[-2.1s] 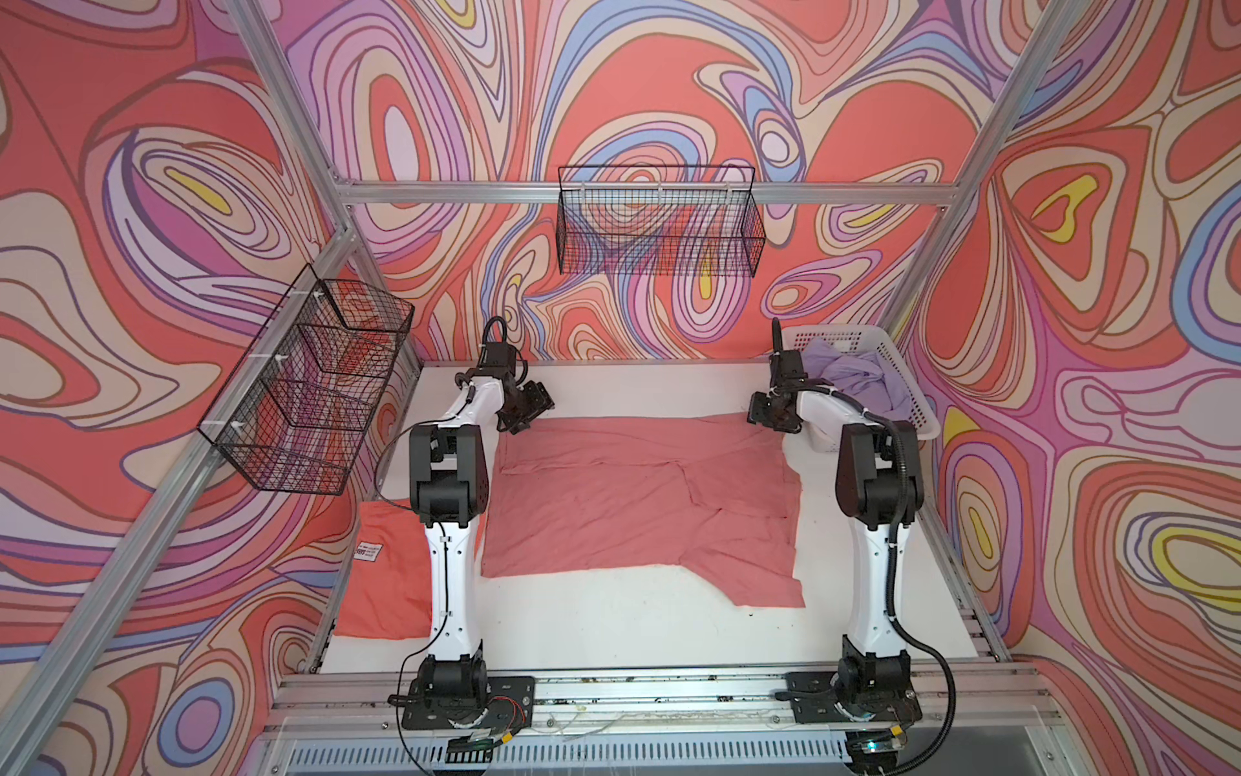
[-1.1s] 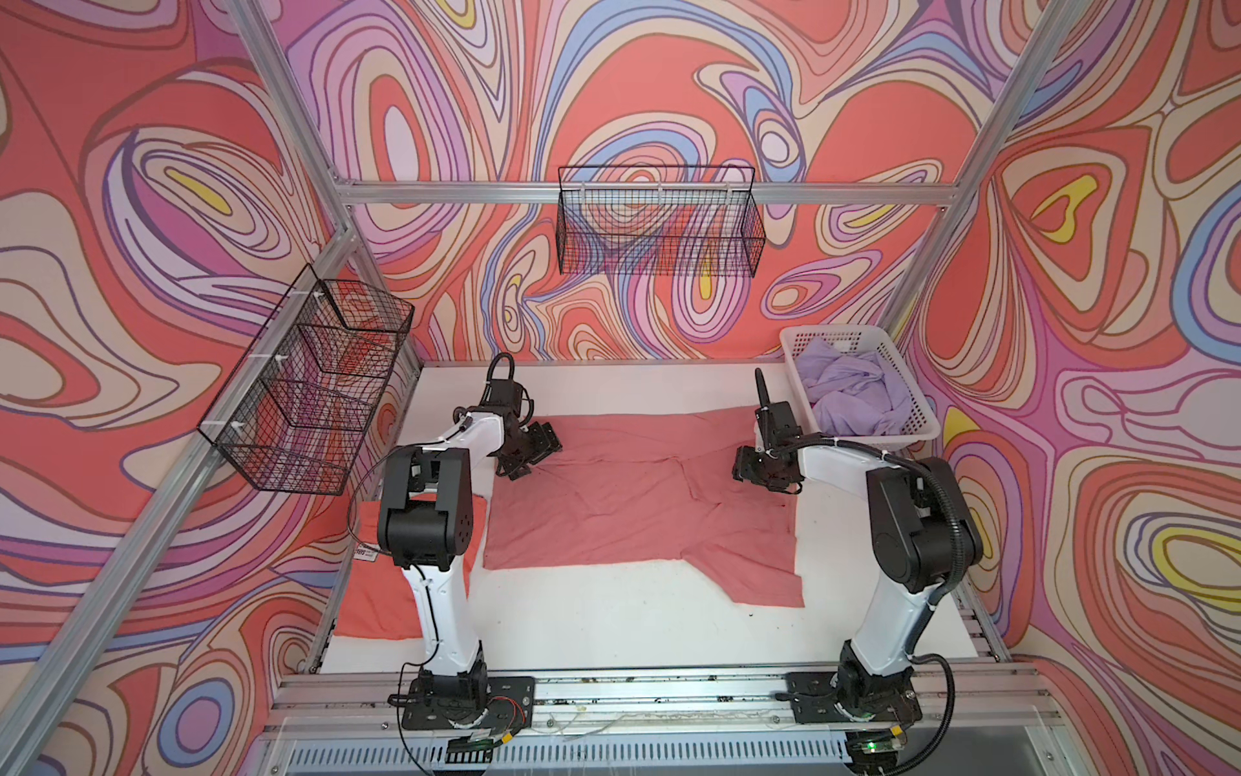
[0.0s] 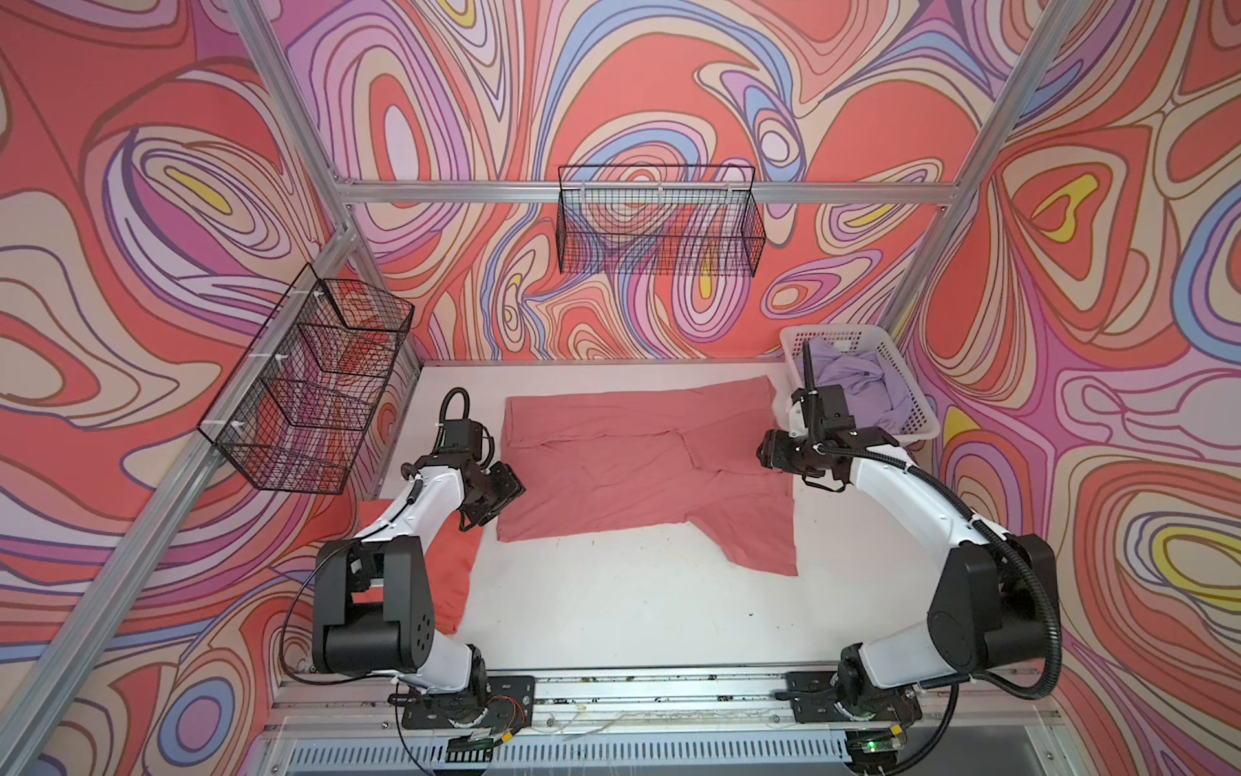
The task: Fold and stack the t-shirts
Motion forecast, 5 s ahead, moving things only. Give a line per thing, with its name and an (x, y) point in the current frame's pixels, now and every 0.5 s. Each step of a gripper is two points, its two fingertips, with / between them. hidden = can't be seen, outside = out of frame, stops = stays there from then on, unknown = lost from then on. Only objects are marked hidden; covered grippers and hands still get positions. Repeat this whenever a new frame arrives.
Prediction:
robot's left gripper: (502, 510)/(524, 491) (497, 534)/(511, 522) (493, 547)/(507, 536) (500, 538)/(502, 537) (502, 512)/(502, 512) (504, 512)/(504, 512) (505, 513)/(505, 513) (505, 512)/(505, 512) (505, 513)/(505, 513) (502, 505)/(502, 505) (494, 508)/(494, 507)
robot's right gripper: (757, 454)/(786, 460) (760, 479)/(789, 486) (760, 477)/(788, 485) (760, 478)/(788, 487) (780, 547)/(804, 564) (787, 563)/(801, 575) (789, 564)/(793, 568) (791, 575)/(799, 582) (792, 570)/(792, 570) (802, 531)/(802, 531) (819, 532)/(819, 532)

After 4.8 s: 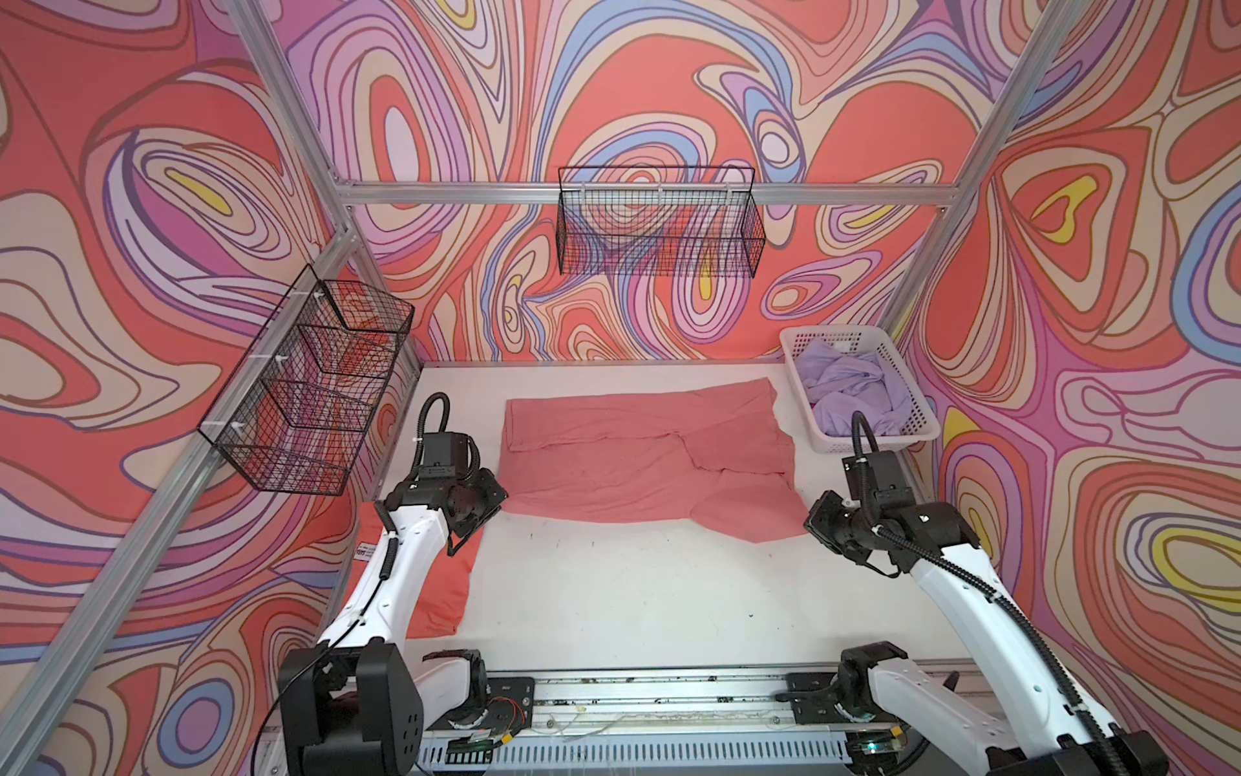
robot's left gripper: (496, 502)/(496, 502) (492, 522)/(492, 522) (498, 515)/(498, 515) (507, 473)/(507, 473) (506, 477)/(506, 477) (505, 474)/(505, 474) (505, 476)/(505, 476) (503, 476)/(503, 476) (503, 475)/(504, 474) (481, 476)/(508, 455) (519, 490)/(549, 470)
robot's right gripper: (812, 527)/(812, 527) (826, 549)/(826, 549) (807, 508)/(807, 508) (781, 427)/(781, 427) (779, 417)/(779, 417) (774, 425)/(774, 425) (772, 423)/(772, 423) (770, 426)/(770, 426) (769, 423)/(769, 424) (753, 429)/(775, 438) (711, 468)/(734, 479)

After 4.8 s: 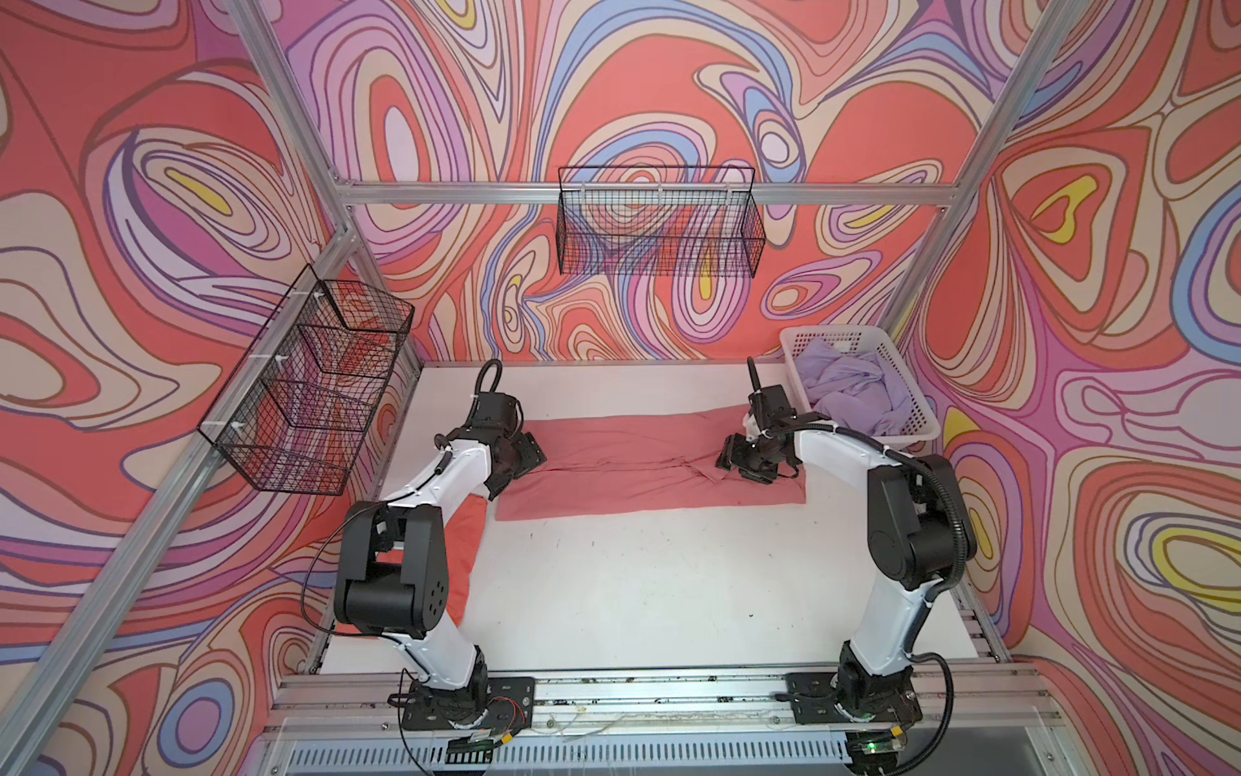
pink t-shirt: (654, 462) (654, 462) (654, 462) (654, 462) (654, 462) (654, 462) (654, 462) (654, 462) (646, 458) (634, 455) (626, 463)
robot's left gripper: (507, 477)/(537, 457) (523, 490)/(552, 471) (523, 495)/(553, 476) (524, 502)/(553, 482) (526, 495)/(555, 476) (529, 493)/(559, 476) (529, 492)/(559, 476) (530, 471)/(562, 459) (529, 492)/(560, 479) (537, 513)/(569, 498) (532, 464)/(560, 452)
robot's right gripper: (717, 464)/(742, 473) (707, 464)/(729, 476) (700, 457)/(721, 471) (682, 418)/(702, 432) (694, 416)/(720, 427) (726, 479)/(753, 493) (764, 480)/(792, 495) (732, 466)/(761, 477) (720, 451)/(749, 457) (708, 422)/(736, 426) (661, 440)/(689, 442)

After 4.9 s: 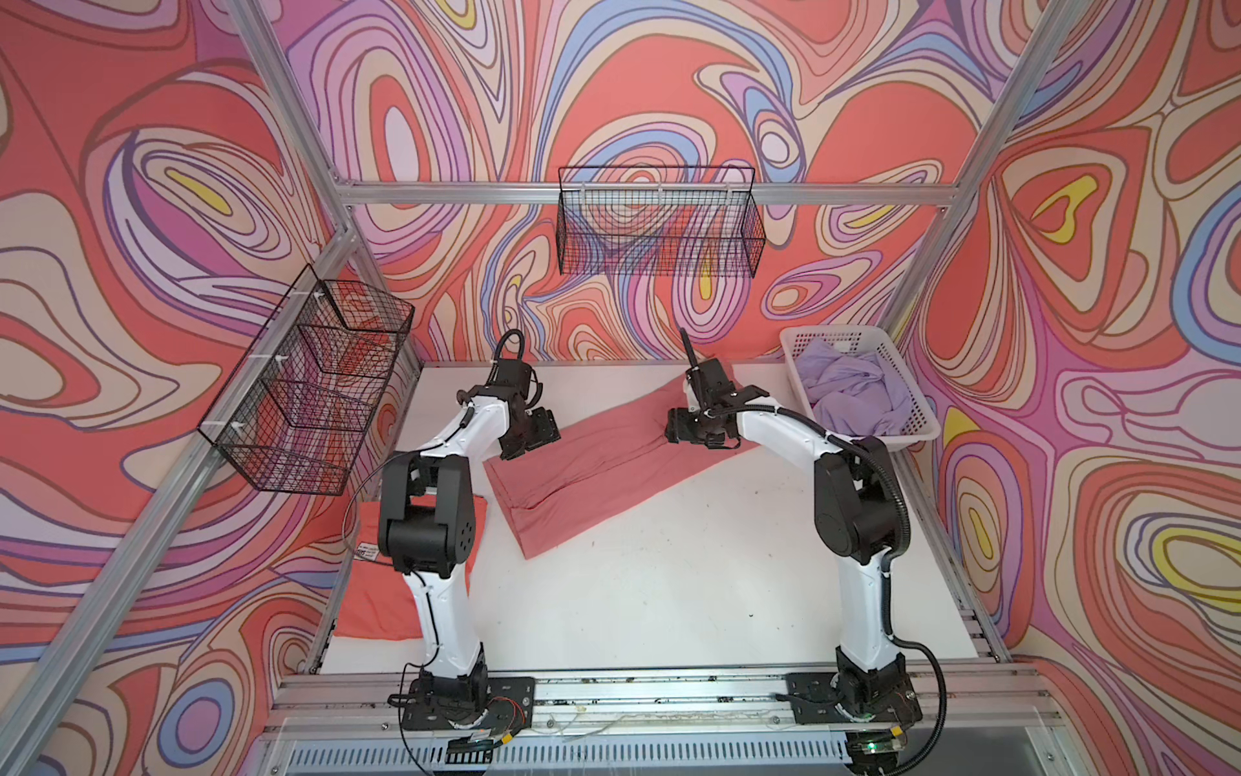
pink t-shirt: (624, 460) (634, 477) (644, 494) (652, 506) stops
robot's left gripper: (528, 450)/(557, 438) (536, 494)/(563, 481) (585, 554)/(615, 543) (612, 589)/(649, 580) (600, 558)/(636, 548) (604, 590)/(640, 581) (615, 597)/(651, 588) (592, 597)/(627, 587) (578, 627)/(608, 617) stops
robot's right gripper: (667, 433)/(696, 435) (663, 443)/(691, 444) (658, 438)/(685, 435) (669, 445)/(699, 440) (672, 456)/(704, 457) (666, 446)/(698, 446) (675, 443)/(708, 443) (704, 572)/(739, 576) (717, 627)/(742, 634) (725, 636)/(727, 636) (728, 636)/(728, 637)

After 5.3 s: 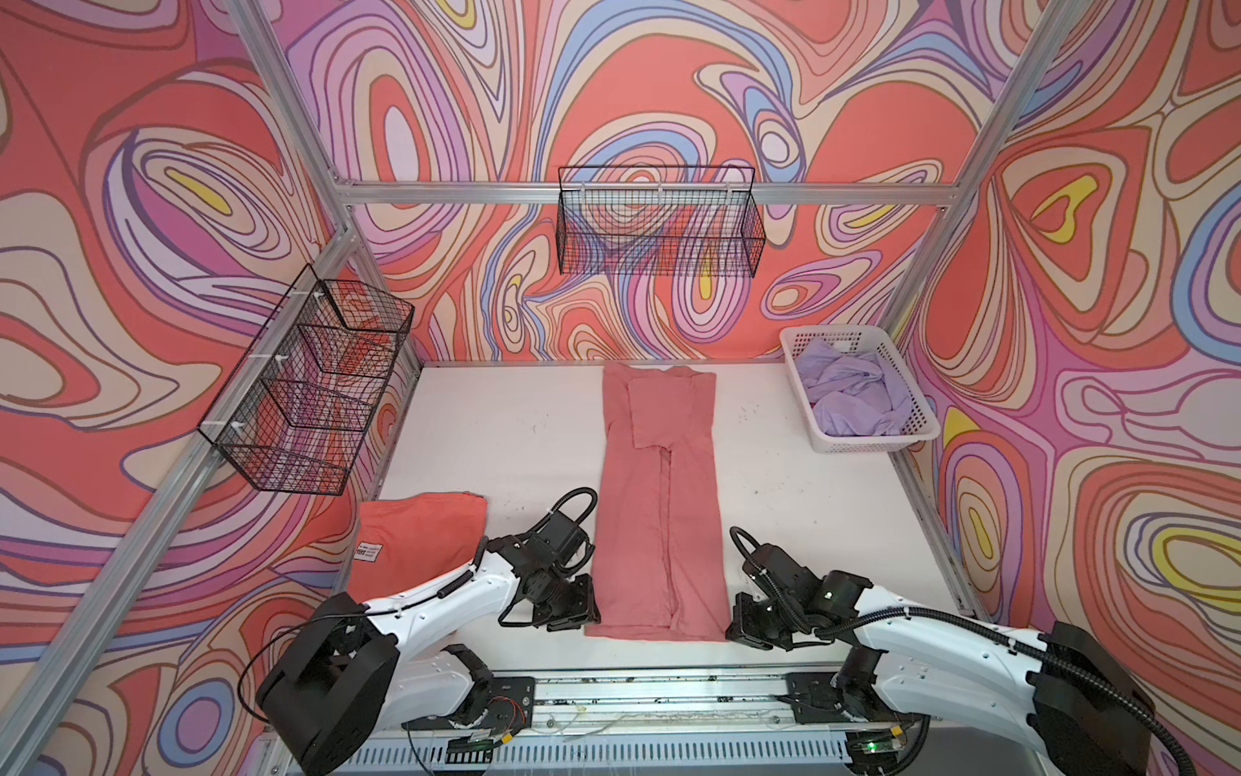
pink t-shirt: (659, 506) (659, 506) (659, 506) (660, 486) (661, 464) (661, 448) stops
robot's left gripper: (581, 625)/(599, 621) (584, 628)/(596, 625) (589, 627)/(590, 627) (605, 563)/(606, 563) (613, 495)/(613, 494) (615, 470)/(615, 470) (614, 446)/(614, 446) (613, 453)/(613, 453) (608, 448)/(617, 444) (598, 430)/(622, 421) (630, 471)/(653, 464)
robot's right gripper: (728, 636)/(728, 636) (728, 635)/(728, 635) (730, 632)/(730, 632) (724, 582)/(724, 582) (726, 508)/(726, 508) (719, 448)/(719, 448) (718, 434)/(718, 434) (714, 443)/(714, 443) (709, 438)/(718, 440) (694, 423)/(715, 429) (687, 471)/(708, 477)

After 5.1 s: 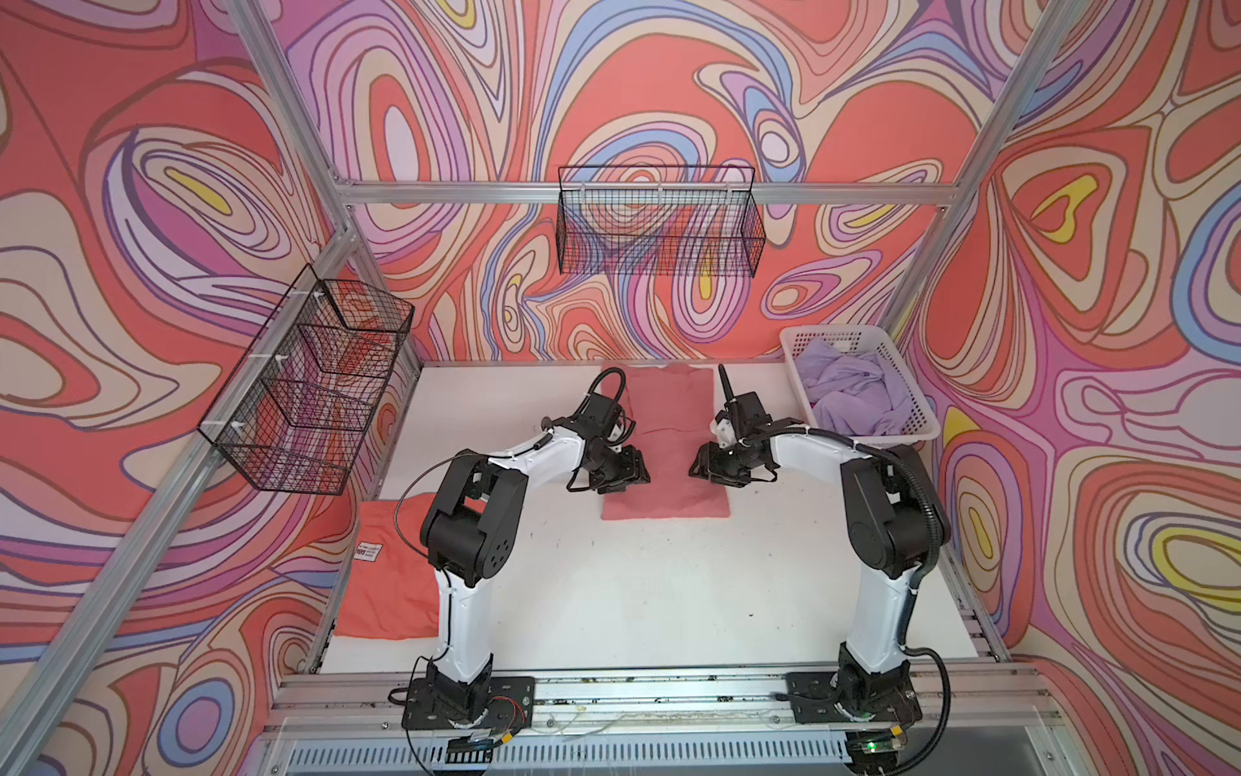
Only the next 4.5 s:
pink t-shirt: (663, 444) (663, 445) (663, 447) (664, 455) (668, 489) (669, 502) stops
robot's left gripper: (627, 487)/(650, 480) (626, 490)/(649, 482) (622, 511)/(645, 505) (618, 526)/(639, 523) (613, 582)/(638, 579) (592, 583)/(625, 574) (590, 603)/(619, 592) (595, 600)/(620, 591) (591, 594)/(613, 586) (592, 588)/(608, 583)
robot's right gripper: (688, 474)/(709, 480) (674, 493)/(692, 498) (693, 503)/(710, 509) (705, 522)/(722, 529) (718, 576)/(736, 584) (732, 575)/(752, 585) (728, 583)/(747, 592) (725, 584)/(739, 590) stops

